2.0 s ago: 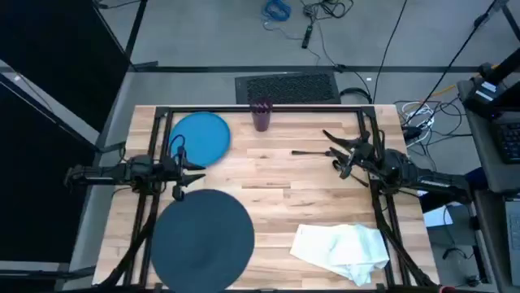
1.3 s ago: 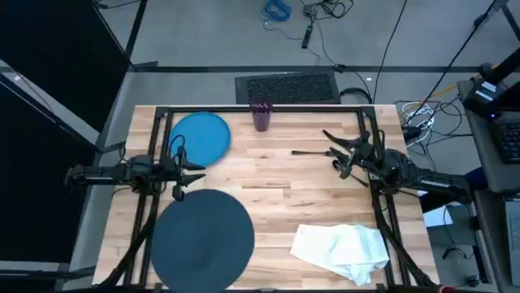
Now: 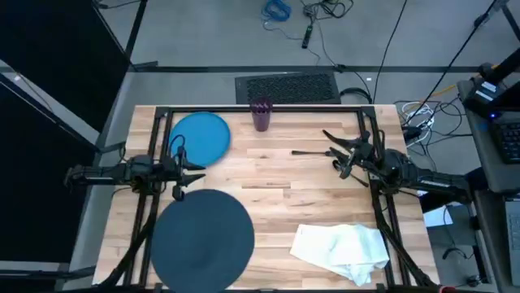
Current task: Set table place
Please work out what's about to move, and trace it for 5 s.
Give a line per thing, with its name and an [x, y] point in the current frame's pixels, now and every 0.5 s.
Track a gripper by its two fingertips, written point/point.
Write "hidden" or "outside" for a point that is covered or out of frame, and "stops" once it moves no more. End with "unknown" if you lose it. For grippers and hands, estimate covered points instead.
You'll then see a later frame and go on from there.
left gripper: [206, 168]/[206, 174] [206, 167]/[205, 173] [199, 158]/[199, 163] [181, 129]/[183, 136] [201, 120]/[203, 127] [200, 155]/[200, 162] [197, 188]/[194, 194] [190, 213]/[184, 220] [183, 214]/[176, 222] [178, 208]/[171, 215] [178, 206]/[173, 213]
right gripper: [329, 137]/[328, 147] [329, 137]/[328, 147] [336, 134]/[334, 144] [359, 123]/[356, 132] [338, 130]/[336, 140] [275, 163]/[275, 174] [248, 180]/[251, 196] [260, 171]/[260, 194] [272, 174]/[269, 194] [273, 180]/[271, 198] [274, 183]/[272, 200]

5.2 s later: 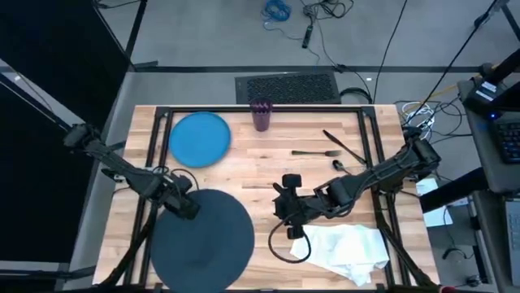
dark round placemat: [202, 241] [202, 241] [216, 245] [236, 240] [251, 234] [256, 234] stops
left gripper: [178, 206]/[174, 212] [177, 207]/[175, 210] [192, 208]/[190, 211] [215, 200]/[212, 203] [235, 188]/[233, 192] [244, 184]/[241, 189] [242, 175]/[239, 184] [228, 163]/[224, 172] [214, 157]/[209, 167] [209, 155]/[206, 164] [209, 157]/[207, 162]
right gripper: [274, 184]/[273, 201] [274, 184]/[273, 201] [274, 184]/[273, 201] [277, 184]/[278, 201] [286, 189]/[289, 206] [292, 192]/[294, 210] stops

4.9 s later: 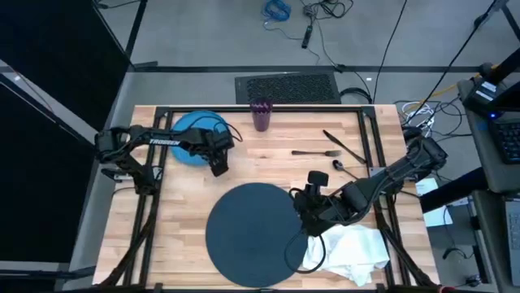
blue plate: [200, 138] [200, 138] [205, 138] [216, 151] [227, 174] [237, 196] [248, 218] [254, 229] [256, 233] [258, 237] [258, 237]
left gripper: [209, 156]/[206, 162] [208, 158]/[206, 162] [209, 160]/[208, 163] [212, 174]/[211, 177] [215, 196]/[214, 199] [226, 221]/[224, 223] [237, 245]/[235, 248] [242, 256]/[240, 260] [244, 257]/[242, 264] [245, 259]/[243, 267] [251, 218]/[249, 227]
right gripper: [292, 192]/[294, 210] [292, 192]/[294, 210] [296, 187]/[294, 206] [308, 178]/[301, 200] [322, 169]/[311, 196] [323, 172]/[312, 201] [324, 175]/[313, 206] [324, 177]/[313, 208] [324, 177]/[313, 208] [323, 177]/[313, 208] [314, 179]/[305, 209]

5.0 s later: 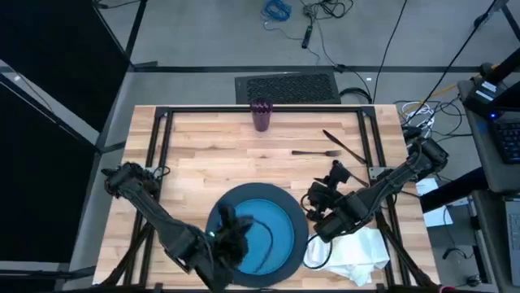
left gripper: [251, 218]/[249, 227] [214, 177]/[218, 183] [214, 176]/[217, 184] [223, 147]/[225, 155] [245, 144]/[246, 150] [258, 152]/[258, 158] [265, 157]/[265, 164] stops
right gripper: [314, 179]/[305, 209] [308, 200]/[307, 213] [333, 197]/[336, 211] [316, 188]/[318, 202] [307, 167]/[306, 178] [314, 167]/[311, 176] [324, 169]/[319, 177] [327, 182]/[322, 190] [336, 217]/[331, 225] [341, 231]/[336, 240] [346, 244]/[341, 254]

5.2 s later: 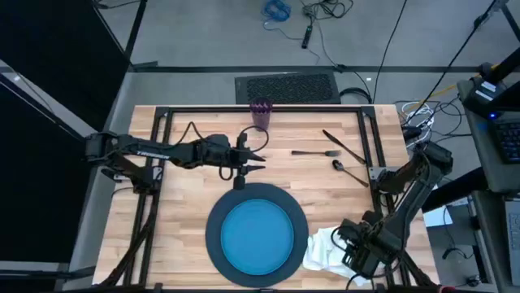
white cloth napkin: [346, 251] [346, 251] [346, 251] [346, 251] [338, 246] [330, 241] [305, 225] [300, 164] [288, 165] [286, 166] [279, 171]
left gripper: [266, 160]/[266, 167] [269, 157]/[269, 164] [271, 152]/[270, 159] [270, 151]/[270, 159] [270, 151]/[270, 159] [270, 151]/[270, 159] [268, 151]/[268, 159] [264, 151]/[265, 158] [263, 154]/[263, 160] [252, 147]/[254, 154] [248, 146]/[251, 152]
right gripper: [348, 249]/[343, 260] [338, 257]/[335, 270] [339, 260]/[335, 273] [338, 265]/[336, 270] [329, 257]/[327, 261] [319, 249]/[317, 253] [301, 222]/[300, 225] [298, 165]/[297, 168] [278, 146]/[277, 150] [280, 141]/[279, 144] [281, 139]/[281, 143]

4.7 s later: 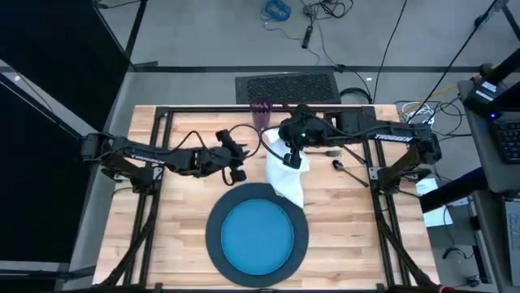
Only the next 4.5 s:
white cloth napkin: [286, 167] [274, 174] [274, 169] [273, 170] [273, 170] [273, 170] [273, 170] [273, 170] [272, 168] [273, 163]
right gripper: [280, 138]/[280, 142] [281, 139]/[281, 144] [284, 133]/[284, 146] [288, 144]/[289, 162] [289, 177]/[288, 194] [292, 193]/[289, 208] [288, 195]/[285, 209] [284, 199]/[282, 207] [279, 198]/[277, 202] [273, 175]/[272, 178]

